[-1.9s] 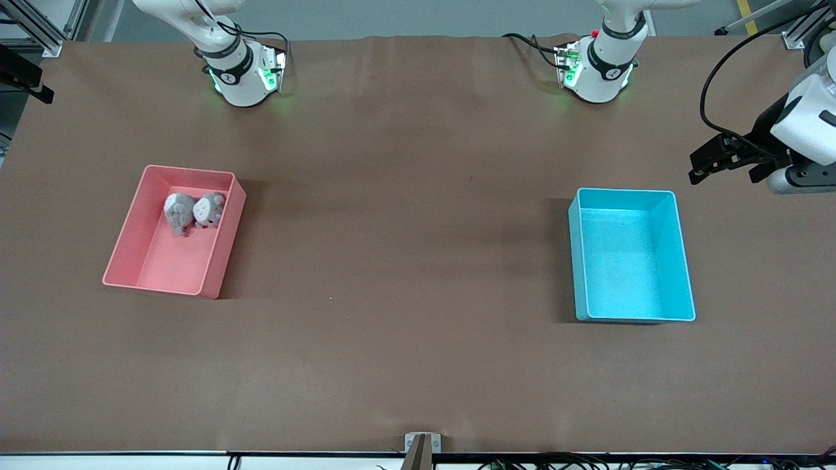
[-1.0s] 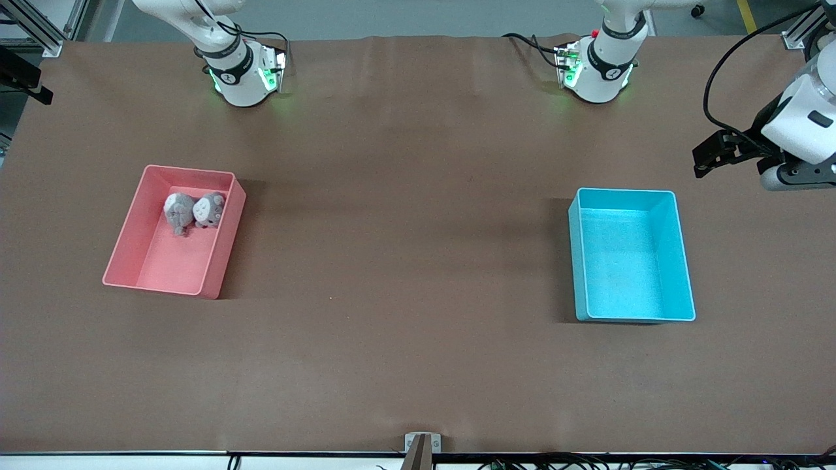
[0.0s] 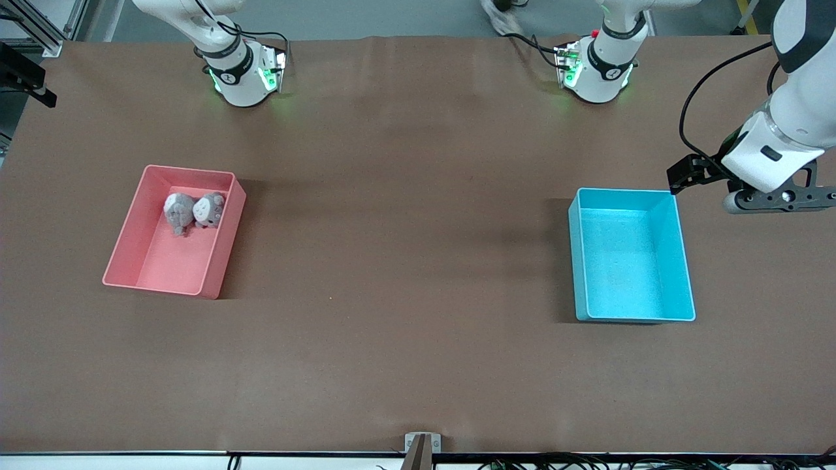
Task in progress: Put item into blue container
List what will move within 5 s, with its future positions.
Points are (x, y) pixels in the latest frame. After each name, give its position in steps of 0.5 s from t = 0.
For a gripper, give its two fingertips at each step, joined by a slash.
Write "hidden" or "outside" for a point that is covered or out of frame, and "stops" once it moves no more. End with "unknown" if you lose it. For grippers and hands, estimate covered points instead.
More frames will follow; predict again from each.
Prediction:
grey plush toy: (179, 213) (179, 213) (179, 213) (179, 213) (179, 213) (179, 213) (179, 213) (179, 213) (174, 212) (159, 205) (219, 200)
robot's left gripper: (674, 190)/(727, 188) (672, 190)/(725, 189) (672, 191)/(725, 189) (672, 193)/(725, 191) (669, 194)/(722, 192) (663, 195)/(714, 193) (656, 194)/(707, 193) (655, 193)/(706, 193) (655, 194)/(706, 193) (656, 194)/(707, 193) (659, 200)/(710, 200)
robot's right gripper: outside/(54, 103) outside/(54, 104) outside/(53, 104) (15, 159)/(72, 156) (73, 213)/(120, 216) (132, 203)/(169, 210) (155, 202)/(187, 211) (165, 204)/(195, 212) (177, 204)/(193, 208) (139, 197)/(156, 202) (211, 192)/(228, 202)

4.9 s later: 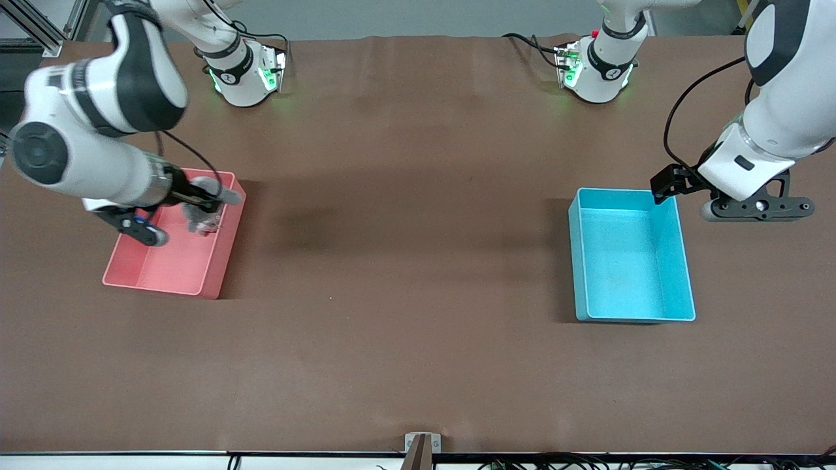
grey plush toy: (206, 197) (327, 226) (398, 244) (411, 258) (423, 273) (428, 279) (428, 279) (428, 279) (457, 285) (547, 270) (628, 247)
grey and white plush toy: (205, 215) (205, 215) (205, 215) (205, 215) (205, 215) (205, 215) (205, 215) (205, 215) (205, 215) (204, 215) (190, 207)
robot's left gripper: (658, 200)/(710, 200) (643, 199)/(695, 198) (542, 219)/(585, 211) (471, 246)/(501, 224) (459, 258)/(478, 228) (449, 272)/(462, 241) (434, 286)/(445, 256) (428, 288)/(438, 261) (446, 291)/(452, 279) (544, 268)/(551, 262) (643, 245)/(651, 240)
robot's right gripper: (198, 191)/(215, 200) (326, 212)/(339, 223) (398, 231)/(407, 244) (424, 238)/(431, 250) (404, 245)/(423, 272) (286, 251)/(318, 271) (168, 230)/(200, 242) (182, 211)/(211, 222) (192, 208)/(220, 219) (200, 212)/(218, 218) (183, 203)/(196, 209)

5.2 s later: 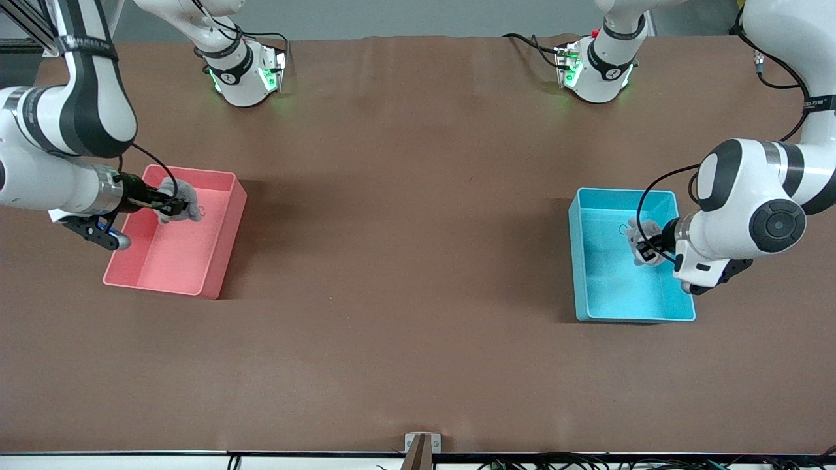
grey plush toy: (645, 242) (641, 286) (652, 303) stops
grey and white plush toy: (178, 201) (308, 206) (425, 231) (462, 245) (457, 249) (453, 253) (451, 255) (456, 255) (517, 256) (599, 248) (629, 257)
robot's left gripper: (643, 245)/(658, 236) (639, 255)/(677, 235) (573, 249)/(612, 231) (499, 270)/(529, 248) (491, 279)/(517, 254) (471, 275)/(493, 248) (439, 261)/(460, 235) (451, 259)/(460, 247) (512, 259)/(521, 252) (607, 248)/(616, 243) (635, 255)/(660, 239)
robot's right gripper: (173, 197)/(187, 205) (304, 199)/(316, 211) (424, 223)/(432, 236) (467, 239)/(471, 248) (447, 238)/(464, 263) (396, 252)/(425, 275) (239, 268)/(281, 276) (101, 233)/(149, 233) (54, 199)/(106, 201) (53, 185)/(106, 185) (48, 173)/(102, 173)

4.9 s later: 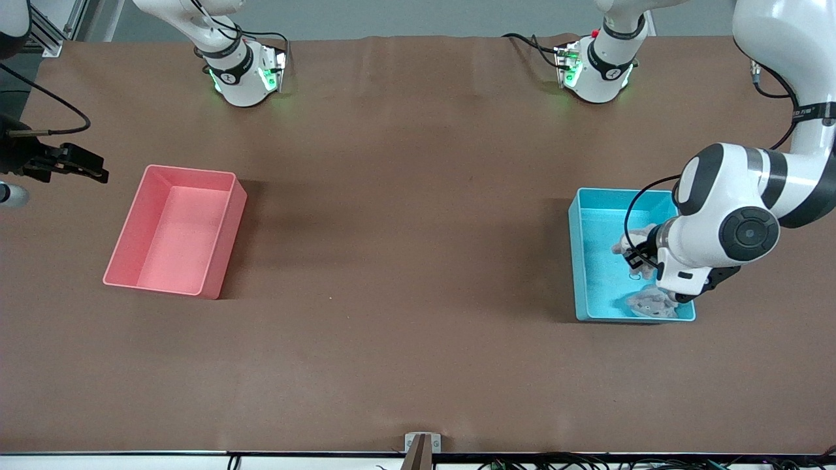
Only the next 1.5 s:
grey and white plush toy: (637, 249) (602, 281) stops
robot's left gripper: (632, 252)/(651, 240) (671, 240)/(714, 219) (704, 187)/(762, 173) (702, 133)/(763, 127)
robot's right gripper: (52, 177)/(105, 177) (24, 164)/(82, 165) (33, 147)/(90, 148) (42, 130)/(99, 129)

